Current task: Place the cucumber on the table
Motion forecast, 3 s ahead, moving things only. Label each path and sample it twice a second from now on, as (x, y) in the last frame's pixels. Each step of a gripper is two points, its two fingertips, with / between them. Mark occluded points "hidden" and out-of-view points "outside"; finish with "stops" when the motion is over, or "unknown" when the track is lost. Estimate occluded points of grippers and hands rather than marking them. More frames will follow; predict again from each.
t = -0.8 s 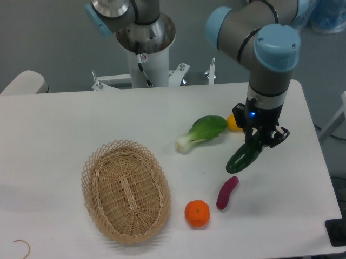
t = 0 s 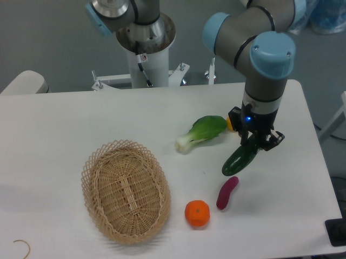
dark green cucumber: (242, 157) (240, 175) (239, 192) (249, 208) (254, 211) (257, 210) (257, 208)
gripper: (256, 150)/(244, 142) (244, 162)/(230, 154) (247, 182)/(233, 177) (262, 197)/(247, 192) (266, 206)/(252, 201) (271, 200)/(257, 194) (280, 203)/(252, 191)

